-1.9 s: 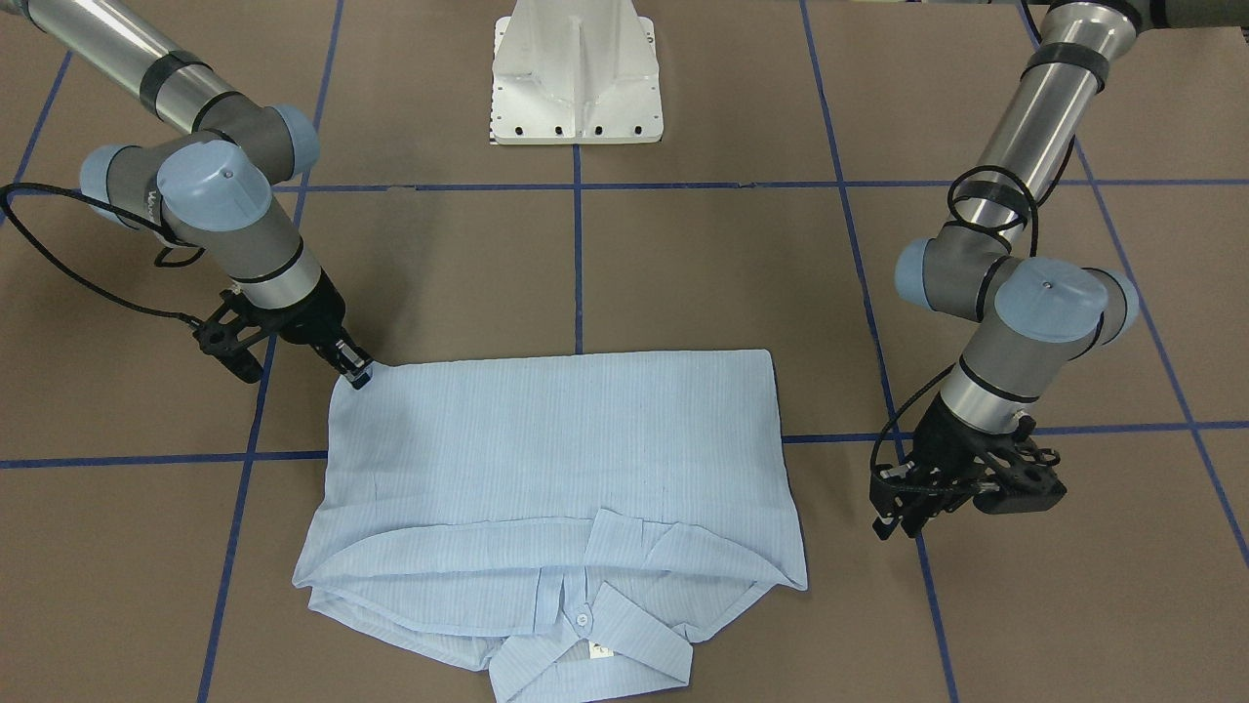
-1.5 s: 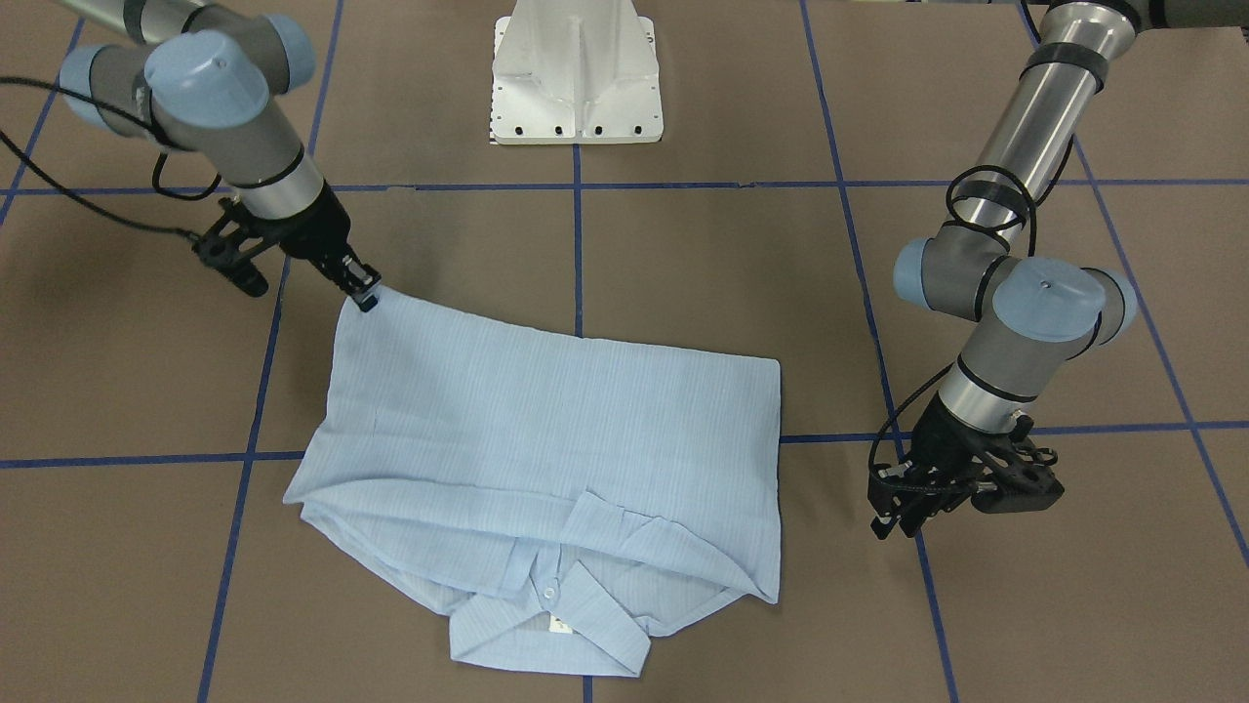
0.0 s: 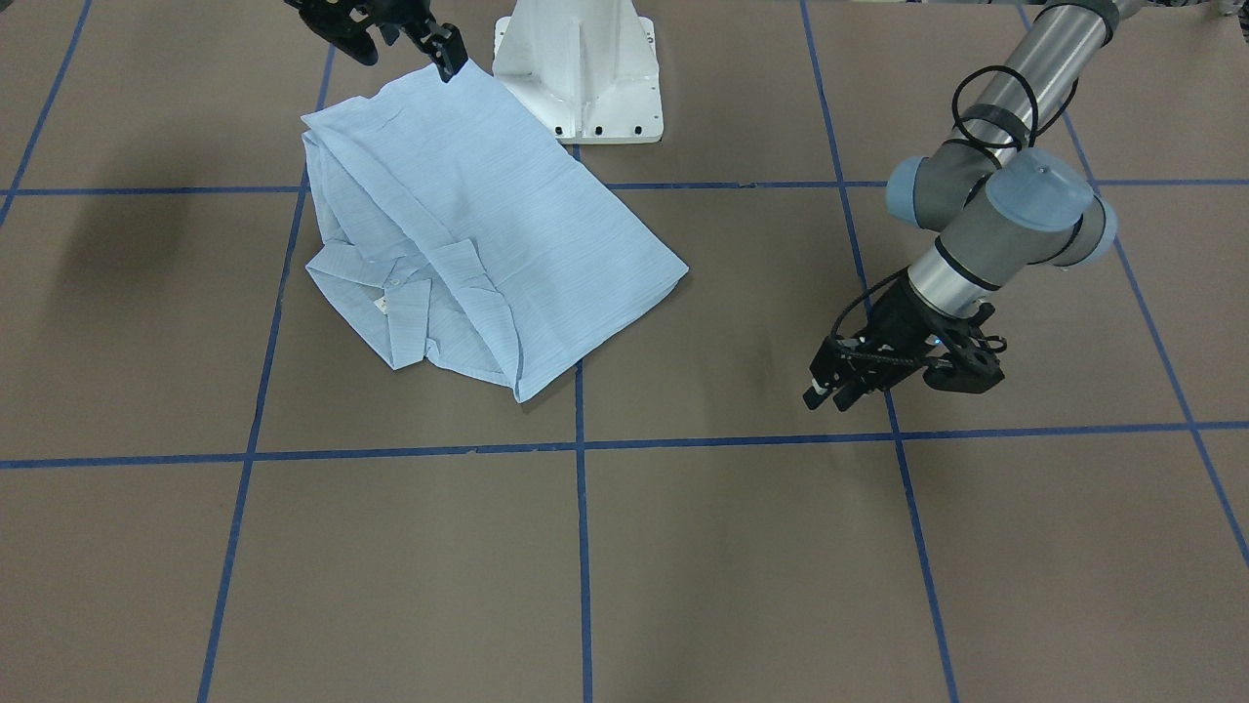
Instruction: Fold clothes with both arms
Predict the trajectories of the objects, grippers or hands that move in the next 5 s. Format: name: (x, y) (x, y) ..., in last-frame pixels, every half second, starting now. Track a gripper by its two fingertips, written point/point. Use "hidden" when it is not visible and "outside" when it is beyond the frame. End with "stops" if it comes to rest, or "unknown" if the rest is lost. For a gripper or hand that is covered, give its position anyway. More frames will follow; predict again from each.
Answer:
light blue collared shirt: (480, 230) (480, 230) (480, 230) (480, 230) (480, 230) (480, 230) (480, 230) (480, 230) (480, 230) (482, 233) (492, 253)
robot's left gripper: (836, 408)/(807, 406) (750, 307)/(714, 307) (698, 233)/(665, 237) (679, 219)/(647, 223) (676, 226)/(644, 229) (668, 234)/(637, 236) (674, 252)/(645, 257) (675, 254)/(648, 259) (675, 255)/(652, 259) (671, 261)/(662, 262) (676, 286)/(676, 286)
robot's right gripper: (446, 80)/(398, 49) (406, 225)/(348, 190) (387, 296)/(327, 264) (384, 306)/(325, 273) (380, 312)/(321, 279) (380, 315)/(322, 281) (378, 316)/(320, 281) (380, 316)/(321, 282) (380, 319)/(322, 285) (378, 329)/(321, 294) (385, 339)/(329, 305)

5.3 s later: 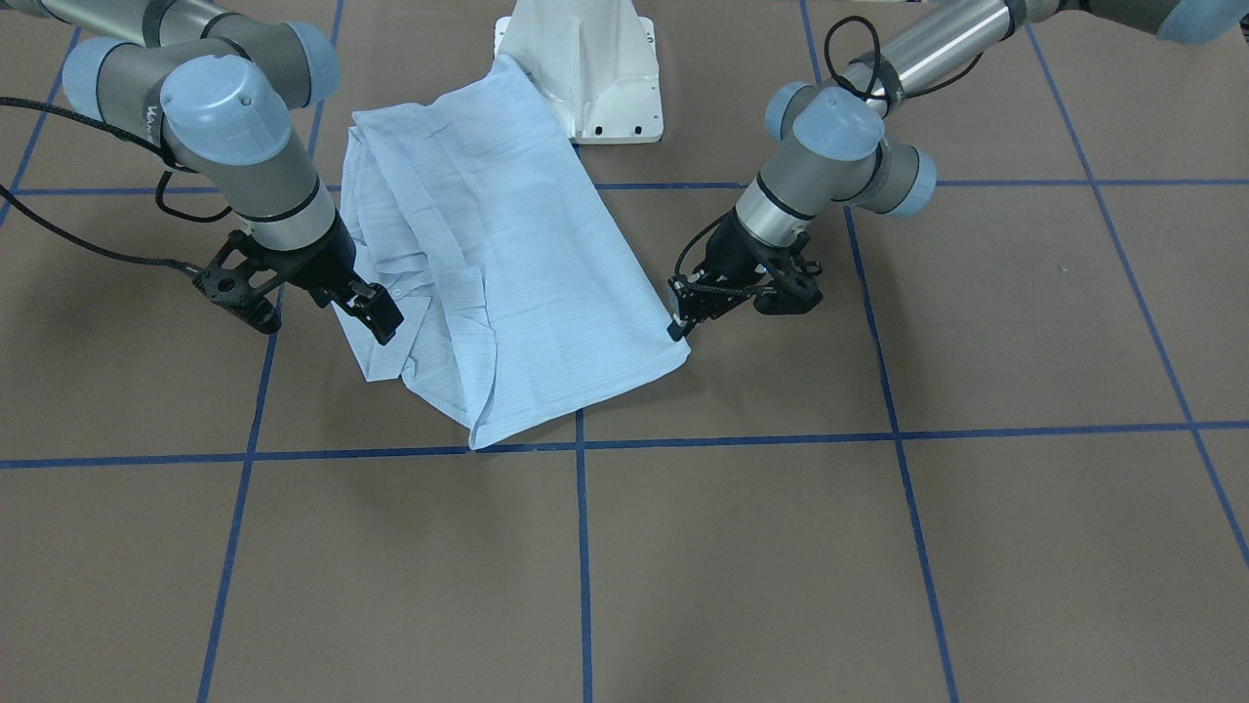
light blue collared shirt: (498, 264) (522, 316) (546, 369) (558, 394) stops
robot's left gripper: (674, 334)/(673, 334) (683, 477)/(682, 478) (684, 559)/(684, 559) (774, 586)/(741, 596) (796, 565)/(758, 569) (795, 548)/(756, 548) (791, 545)/(752, 545) (789, 544)/(750, 544) (785, 542)/(745, 541) (777, 539)/(737, 537) (772, 537)/(732, 534)
robot's right gripper: (387, 339)/(331, 306) (387, 339)/(331, 306) (391, 337)/(335, 304) (429, 324)/(370, 296) (510, 278)/(449, 263) (527, 251)/(462, 250) (537, 231)/(474, 239) (522, 239)/(462, 247) (446, 253)/(381, 262) (434, 242)/(366, 245) (507, 226)/(450, 209)

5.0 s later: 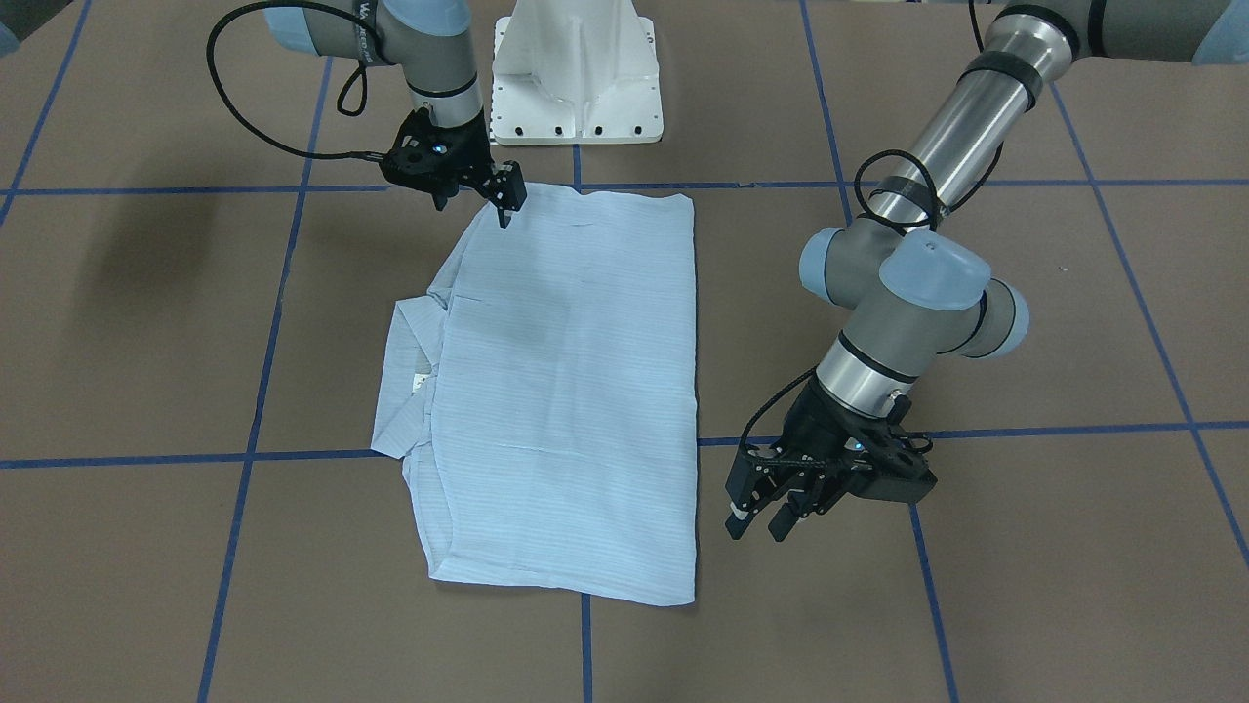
robot's left gripper: (773, 537)/(732, 534) (770, 536)/(729, 533) (768, 535)/(727, 532) (768, 535)/(727, 531) (765, 534)/(725, 530) (764, 532)/(723, 529) (764, 532)/(723, 528) (763, 530)/(723, 526) (741, 463)/(705, 460) (729, 305)/(703, 303) (673, 224)/(647, 227)
robot's right gripper: (505, 226)/(447, 210) (542, 226)/(500, 203) (543, 218)/(515, 191) (538, 215)/(514, 184) (531, 212)/(508, 183) (527, 217)/(507, 190) (526, 215)/(511, 194) (515, 205)/(514, 203) (486, 195)/(485, 194) stops

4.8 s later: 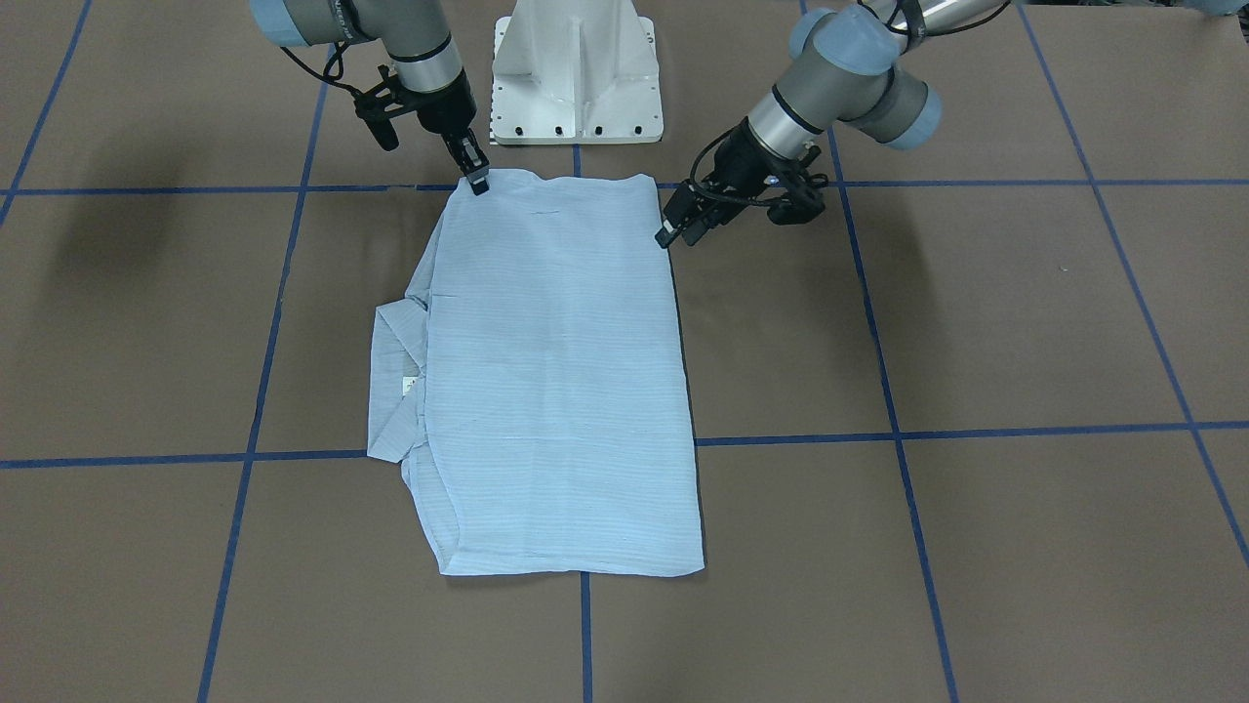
light blue collared shirt: (548, 383) (548, 383) (548, 383) (548, 383) (548, 383) (548, 383) (548, 378) (547, 375) (549, 406) (552, 437) (553, 450)
robot's left gripper: (684, 244)/(659, 245) (661, 190)/(635, 194) (659, 179)/(633, 183) (663, 184)/(636, 189) (660, 189)/(638, 193) (645, 189)/(645, 189) (634, 174)/(634, 174) (638, 170)/(638, 170) (674, 298)/(674, 298) (681, 394)/(681, 394) (672, 481)/(671, 481)
robot's right gripper: (482, 193)/(482, 193) (484, 192)/(483, 192) (483, 192)/(482, 192) (482, 193)/(482, 192) (482, 193)/(481, 192) (481, 193)/(481, 192) (481, 184)/(481, 184) (472, 189)/(472, 188) (470, 288)/(469, 287) (477, 401)/(476, 400) (461, 481)/(460, 480)

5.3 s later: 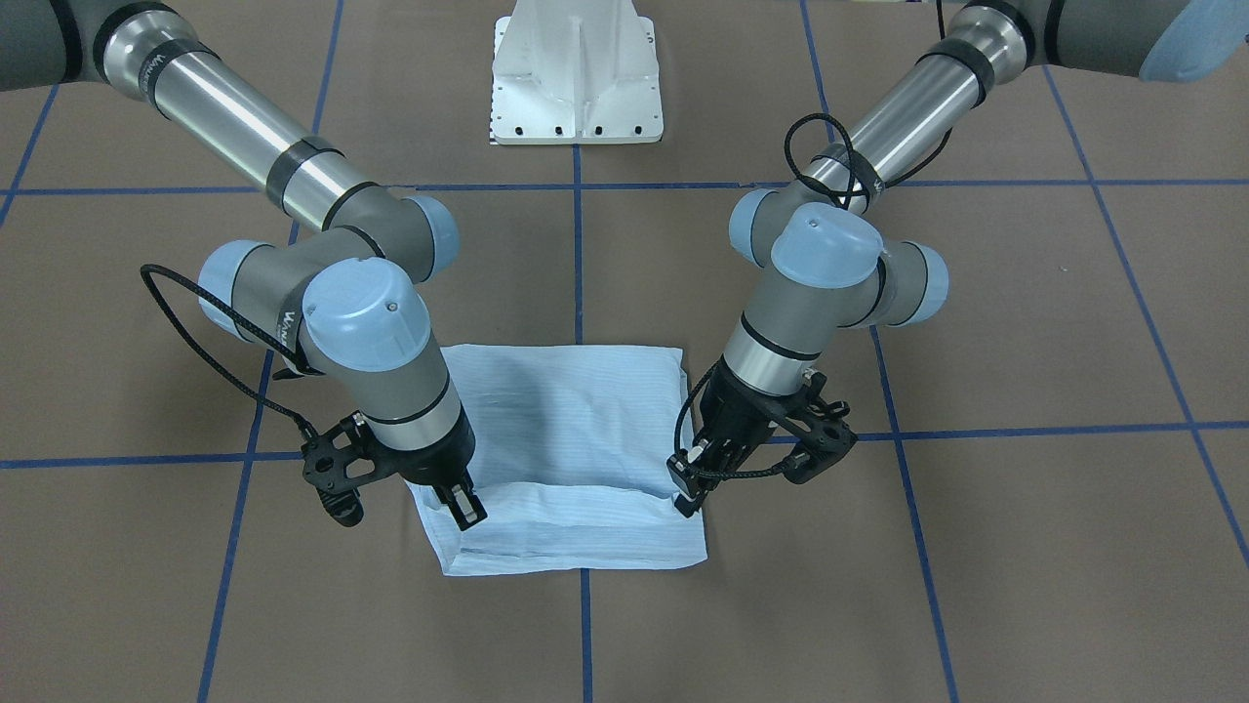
robot's left gripper: (684, 510)/(684, 511) (700, 526)/(700, 526) (712, 538)/(711, 538) (746, 550)/(723, 562) (792, 553)/(762, 564) (917, 497)/(883, 494) (1125, 424)/(1087, 411) (1240, 374)/(1201, 359) outside/(1216, 345) outside/(1235, 341) outside
robot's right gripper: (468, 513)/(467, 512) (481, 547)/(481, 546) (486, 563)/(485, 561) (466, 600)/(441, 564) (364, 628)/(310, 577) (181, 599)/(109, 575) (46, 538)/outside outside outside outside outside

